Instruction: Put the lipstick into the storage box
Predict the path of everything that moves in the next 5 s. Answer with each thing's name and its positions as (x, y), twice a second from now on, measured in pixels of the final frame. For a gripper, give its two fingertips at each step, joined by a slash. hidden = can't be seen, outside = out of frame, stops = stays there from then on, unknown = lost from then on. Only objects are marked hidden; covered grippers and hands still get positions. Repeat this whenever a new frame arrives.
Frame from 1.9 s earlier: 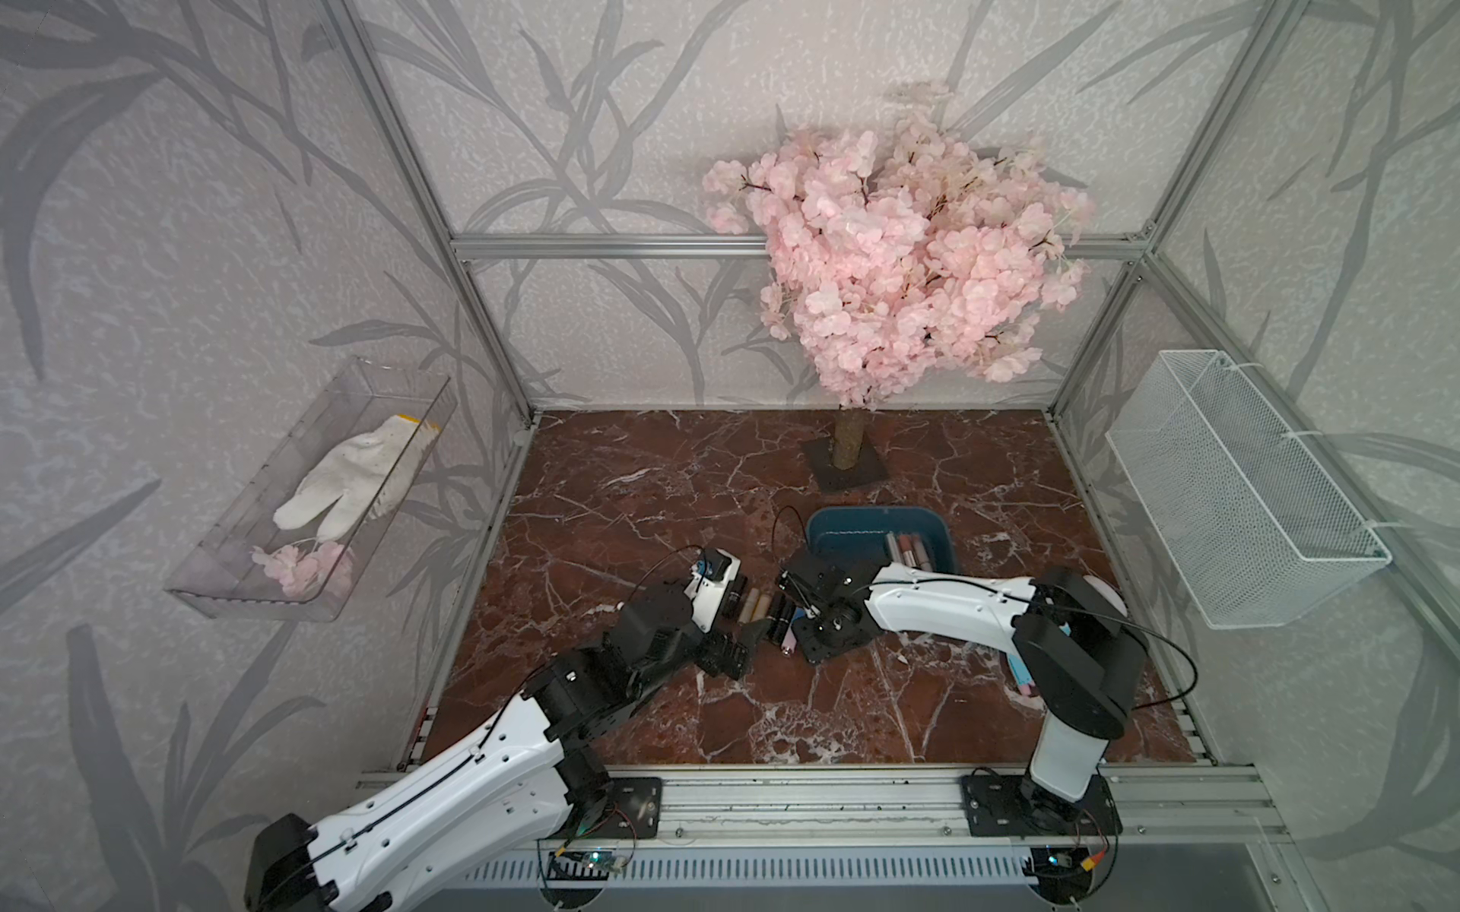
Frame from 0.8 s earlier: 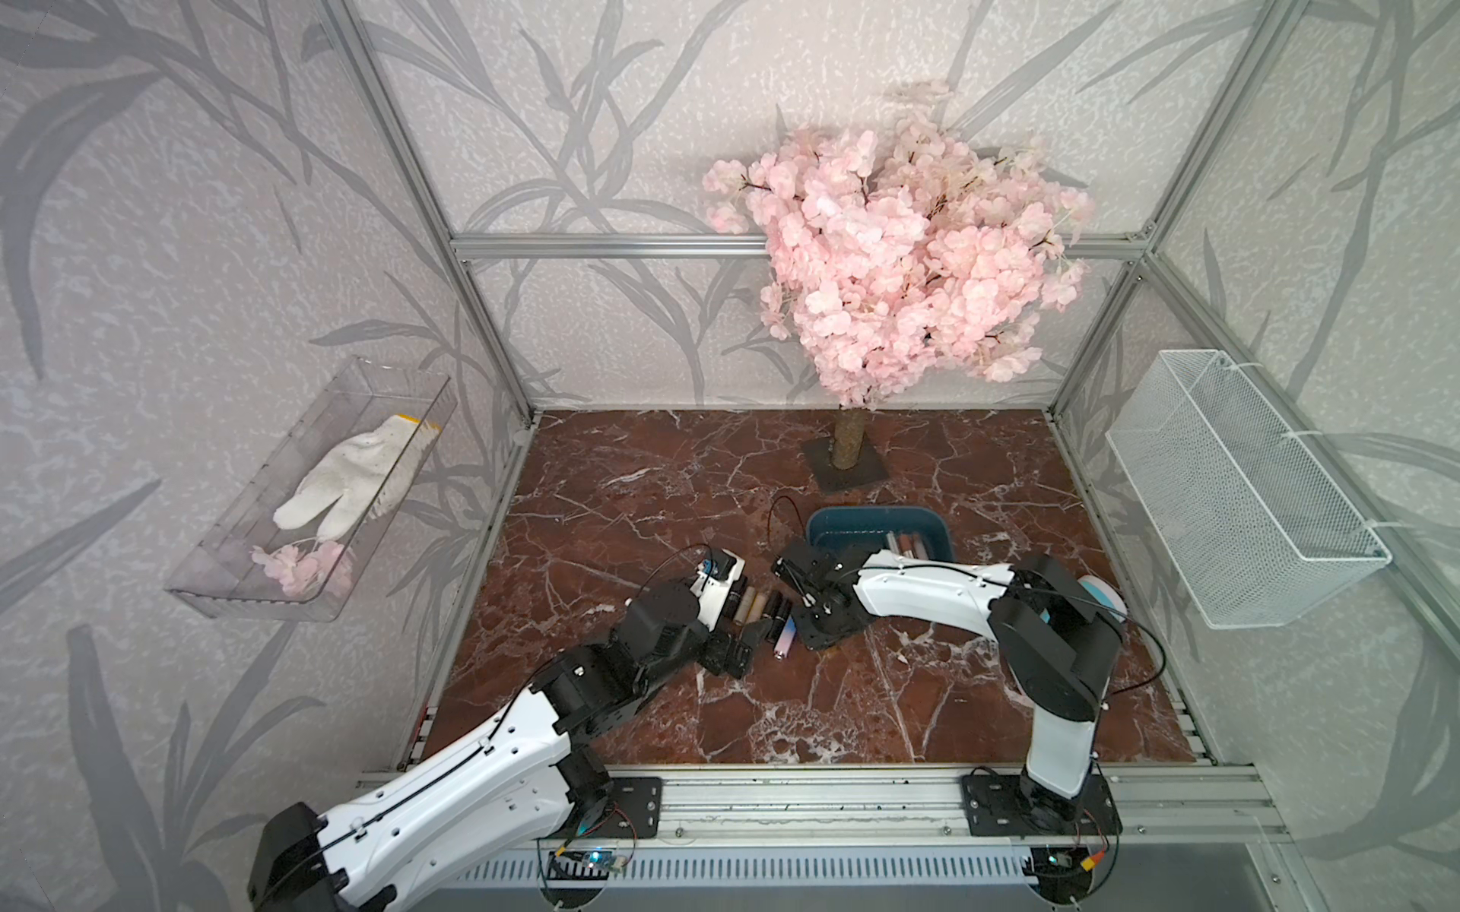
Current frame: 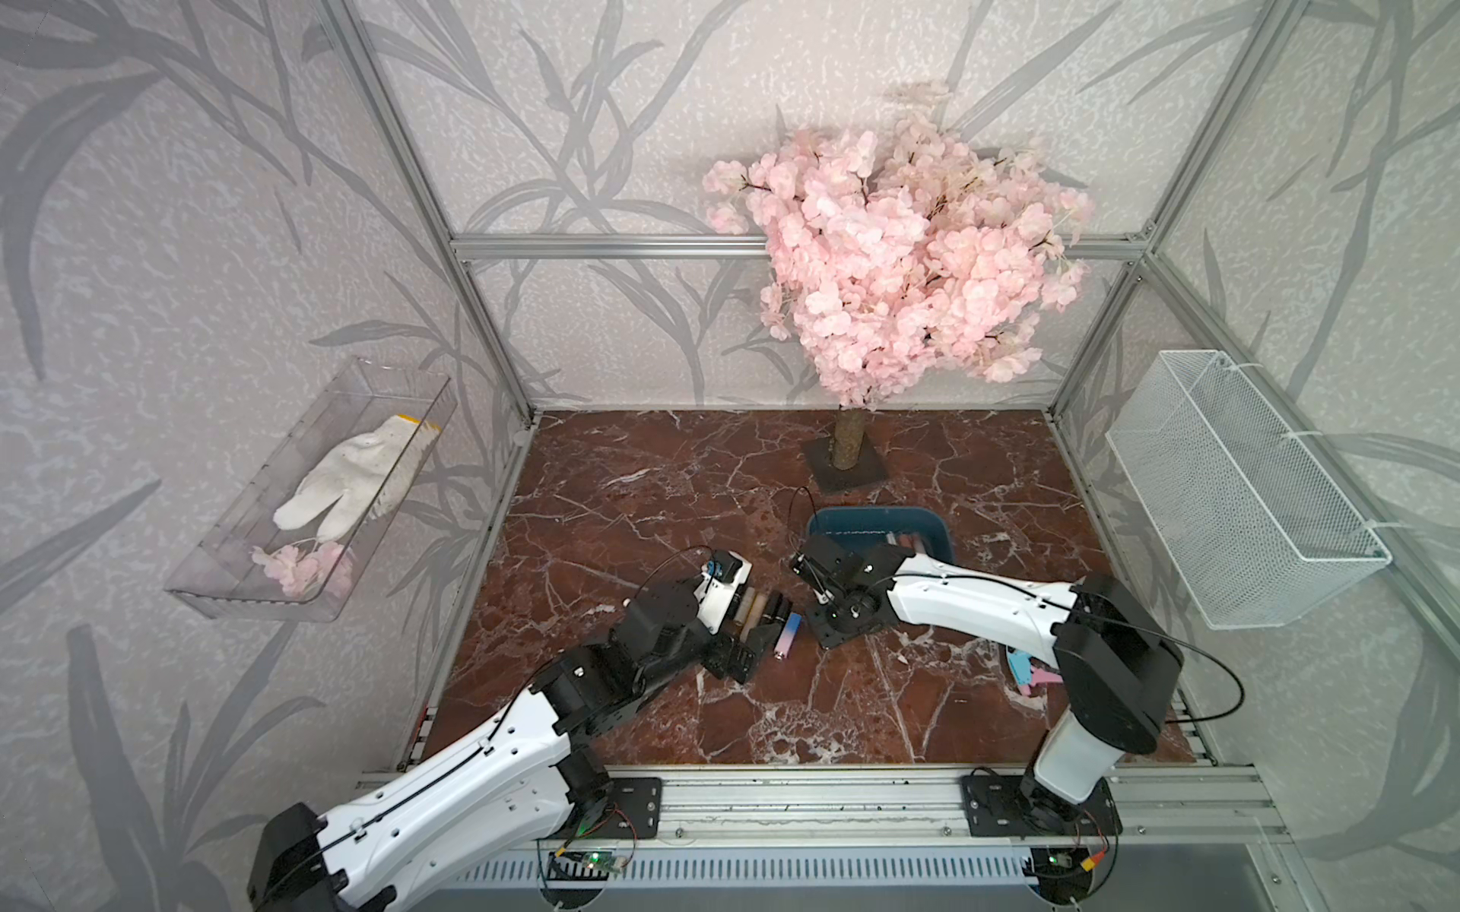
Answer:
black and gold lipstick: hidden hidden (830, 563) (863, 527) (877, 552) (881, 558) (884, 562) (885, 563) (885, 561) (885, 559) hidden
robot's left gripper: (730, 591)/(778, 629) (737, 590)/(783, 630) (748, 582)/(791, 628) (781, 566)/(817, 619) (796, 567)/(827, 622) (798, 569)/(829, 624) (800, 571)/(830, 626) (800, 571)/(830, 626) (797, 569)/(829, 623) (787, 567)/(823, 620) (732, 578)/(779, 621)
robot's right gripper: (823, 630)/(835, 625) (817, 630)/(829, 624) (827, 571)/(838, 568) (857, 529)/(868, 529) (866, 550)/(878, 549) (873, 558)/(885, 557) (878, 561)/(890, 560) (877, 562)/(895, 560) (879, 560)/(896, 558) (853, 554)/(869, 554) (806, 576)/(824, 573)

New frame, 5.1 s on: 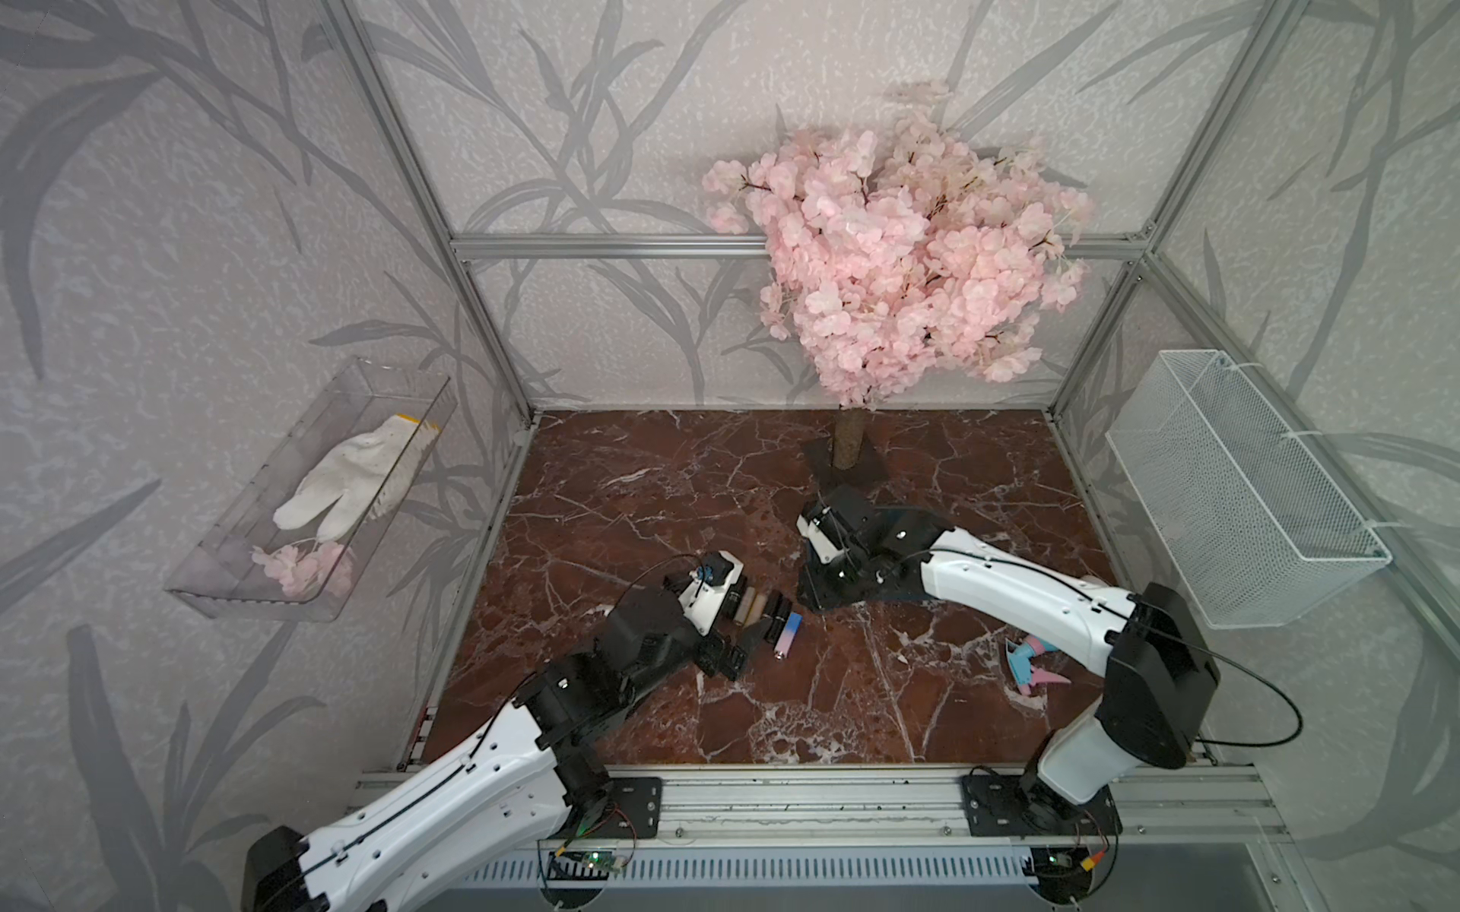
pink and blue lipstick: (789, 634) hidden hidden hidden (794, 625) (798, 625) (804, 621) (818, 626) (832, 609) (866, 556) (871, 555)
robot's left gripper: (721, 580)/(770, 621) (710, 596)/(758, 639) (707, 615)/(750, 665) (705, 615)/(748, 665) (708, 612)/(751, 661) (715, 606)/(758, 655) (716, 605)/(759, 654) (717, 601)/(761, 650) (728, 595)/(771, 644) (765, 573)/(805, 622) (784, 569)/(822, 619)
robot's right gripper: (798, 598)/(819, 592) (781, 659)/(815, 646) (774, 669)/(809, 656) (767, 656)/(804, 642) (787, 634)/(824, 625) (793, 632)/(829, 624) (795, 621)/(817, 616) (805, 625)/(816, 622) (812, 615)/(824, 612) (861, 543)/(873, 542) (859, 554)/(870, 553)

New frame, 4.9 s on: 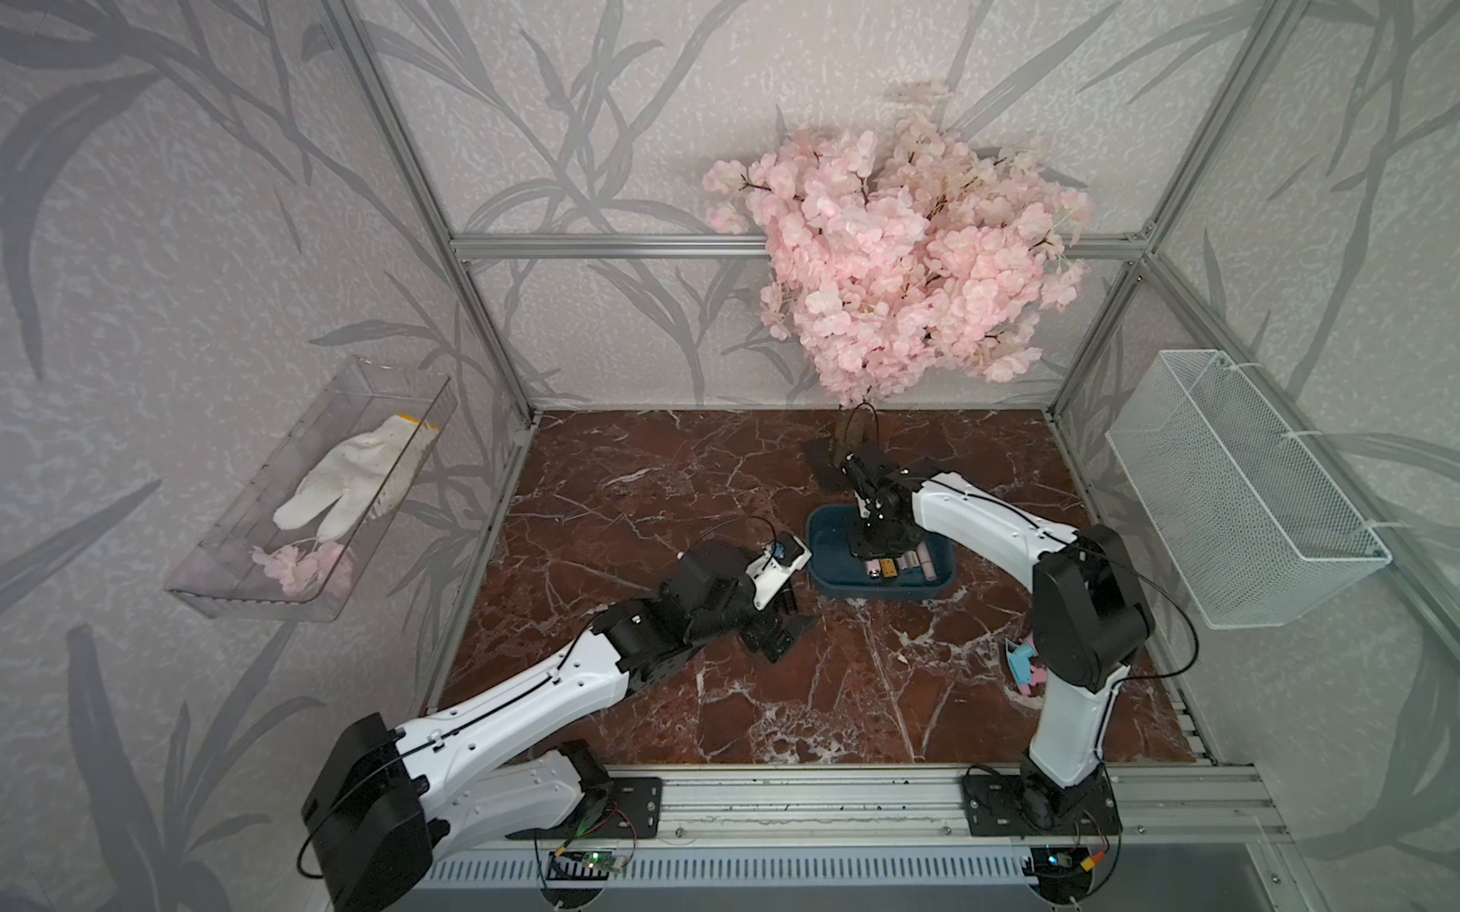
robot's left gripper: (779, 569)/(818, 619) (796, 571)/(831, 622) (795, 568)/(830, 619) (792, 569)/(827, 620) (787, 569)/(822, 620) (768, 559)/(812, 601) (719, 562)/(773, 588) (682, 580)/(738, 597) (677, 590)/(732, 607) stops
robot's right gripper: (861, 553)/(872, 552) (856, 561)/(866, 560) (859, 556)/(870, 555) (866, 557)/(877, 555) (865, 556)/(880, 555) (864, 540)/(880, 539) (825, 545)/(839, 544) (773, 590)/(787, 585) (787, 615)/(801, 608) stops

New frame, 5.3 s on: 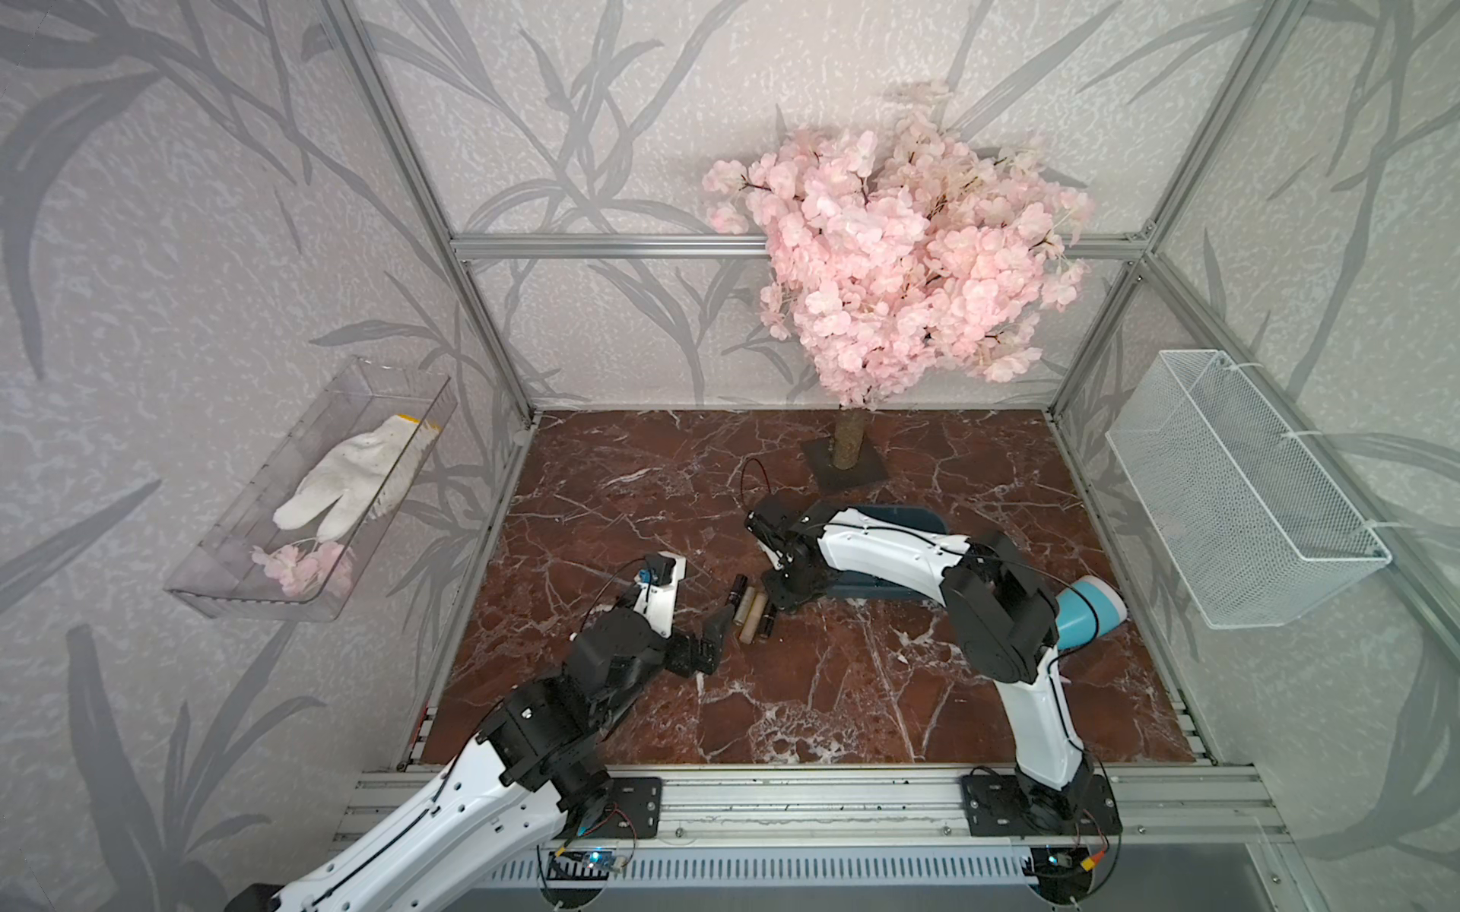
robot's left gripper: (674, 588)/(731, 609) (673, 587)/(730, 608) (671, 586)/(728, 607) (671, 585)/(729, 606) (675, 582)/(732, 603) (701, 581)/(754, 608) (725, 573)/(776, 603) (740, 566)/(790, 596) stops
robot's right gripper: (783, 604)/(797, 597) (781, 599)/(795, 592) (786, 597)/(796, 593) (781, 587)/(790, 582) (773, 572)/(782, 568) (780, 556)/(790, 553) (825, 540)/(836, 539) (861, 550)/(871, 550) stops

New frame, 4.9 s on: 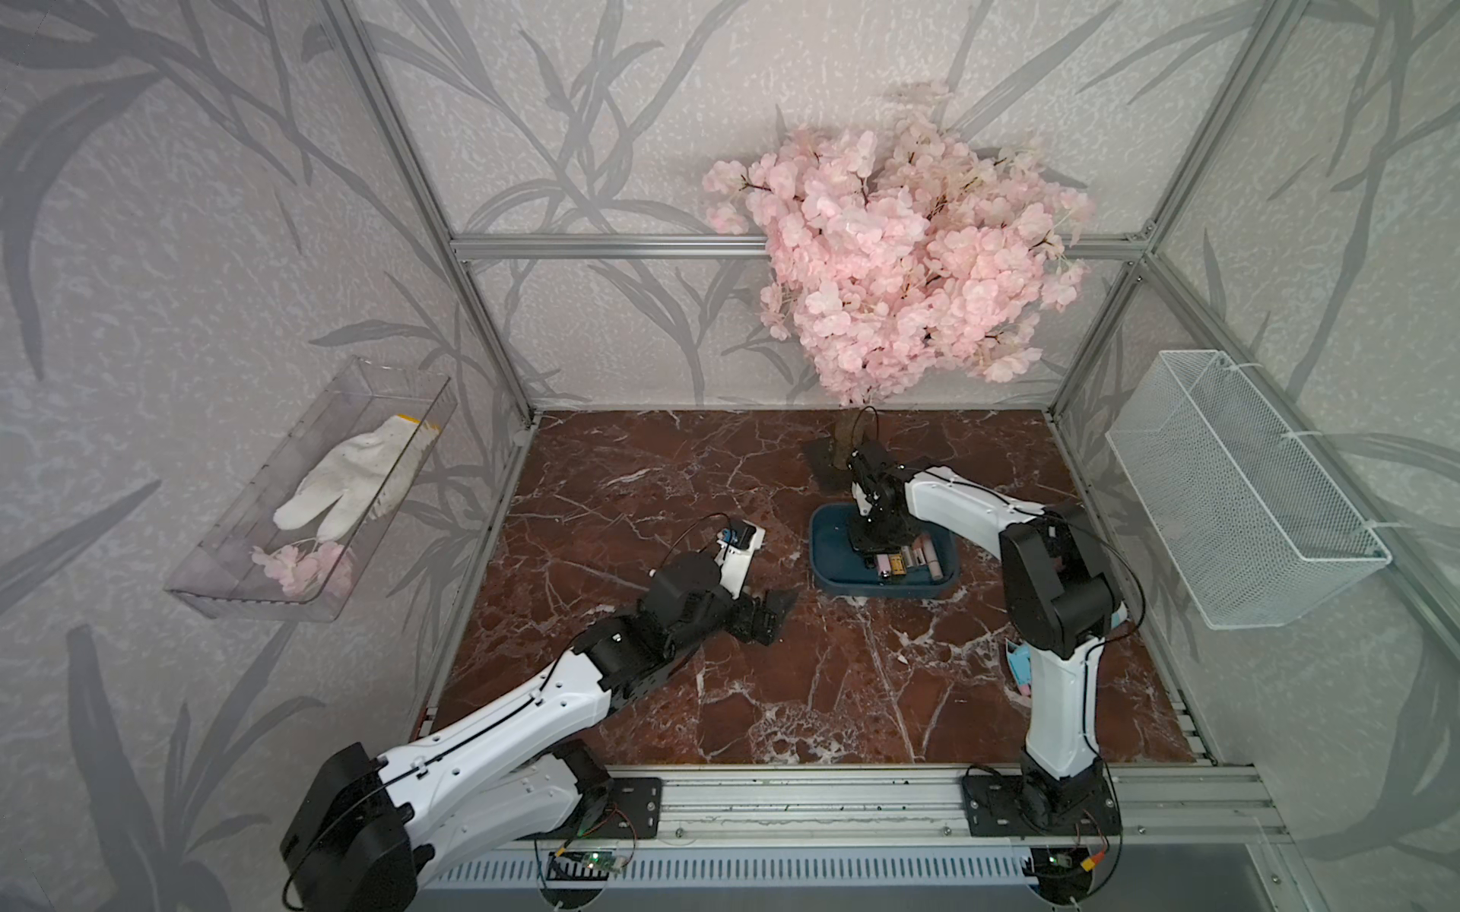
robot's left gripper: (746, 562)/(795, 591) (748, 561)/(797, 590) (747, 561)/(797, 589) (743, 557)/(794, 584) (717, 558)/(771, 581) (683, 577)/(738, 596) (664, 592)/(720, 606) stops
robot's right gripper: (860, 551)/(869, 550) (859, 554)/(872, 552) (859, 553)/(873, 552) (860, 535)/(875, 534) (828, 541)/(845, 539) (781, 570)/(799, 565) (761, 605)/(778, 598) (761, 624)/(779, 617) (764, 635)/(782, 627) (764, 624)/(782, 617) (777, 614)/(787, 610)

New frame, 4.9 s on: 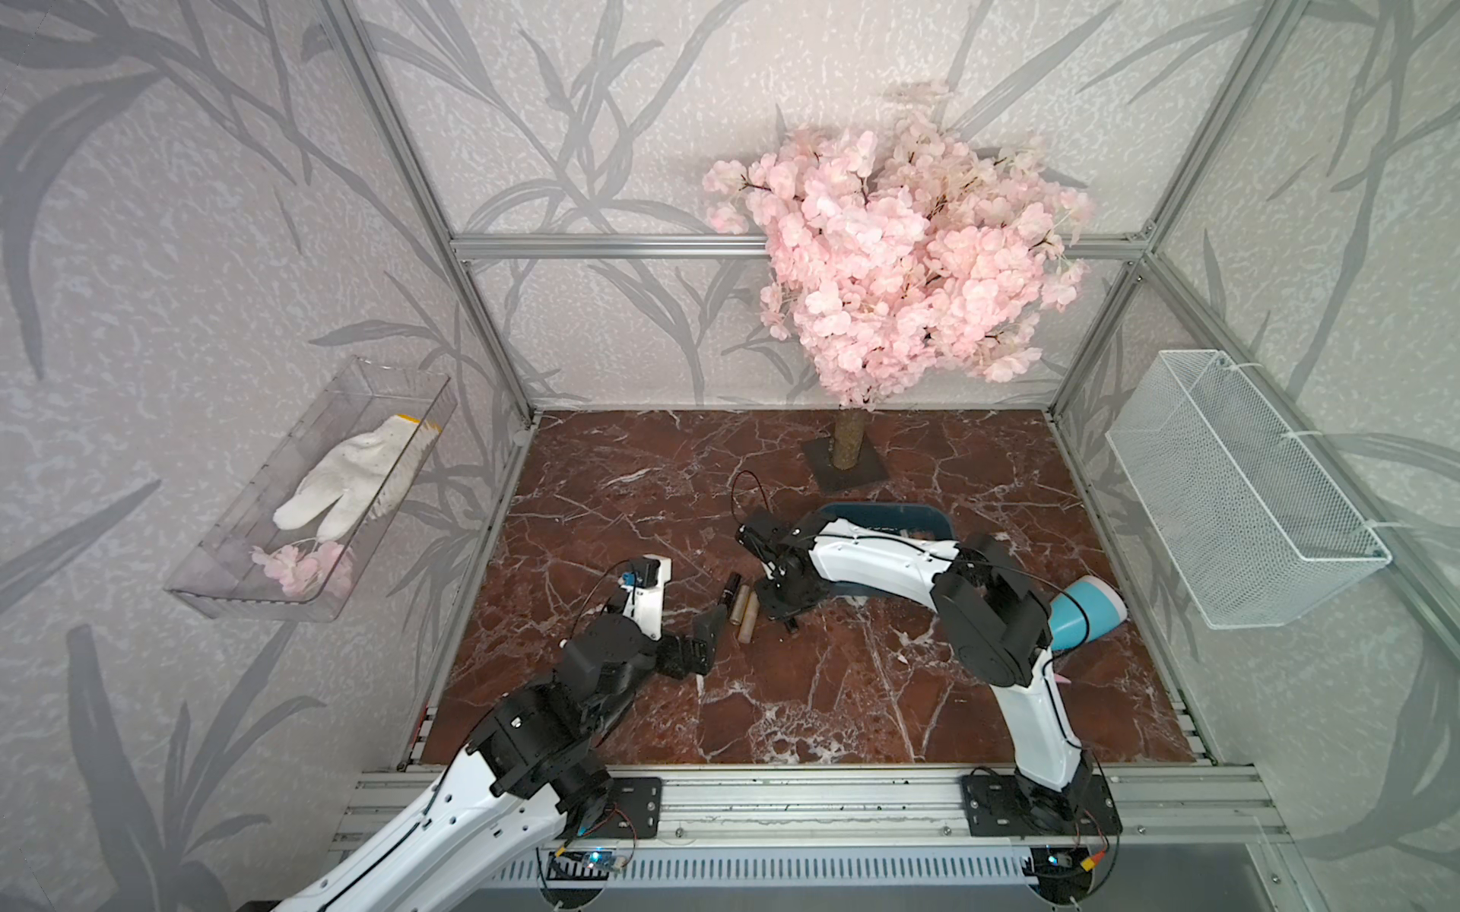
black lipstick with metallic band: (787, 611) (783, 595) (781, 571) (808, 542) (842, 544) (857, 552) (852, 554) (849, 554) hidden hidden (839, 559)
robot's left gripper: (667, 594)/(723, 609) (669, 591)/(725, 606) (689, 582)/(744, 602) (728, 587)/(777, 616) (773, 570)/(817, 603) (781, 564)/(825, 597) stops
robot's right gripper: (777, 614)/(787, 610) (778, 608)/(787, 604) (770, 570)/(779, 566) (801, 541)/(811, 538) (846, 543)/(856, 542) (849, 546)/(859, 544) (845, 554)/(854, 553) (853, 559)/(863, 558) (859, 557)/(872, 556) (861, 557)/(877, 556) (861, 545)/(882, 543)

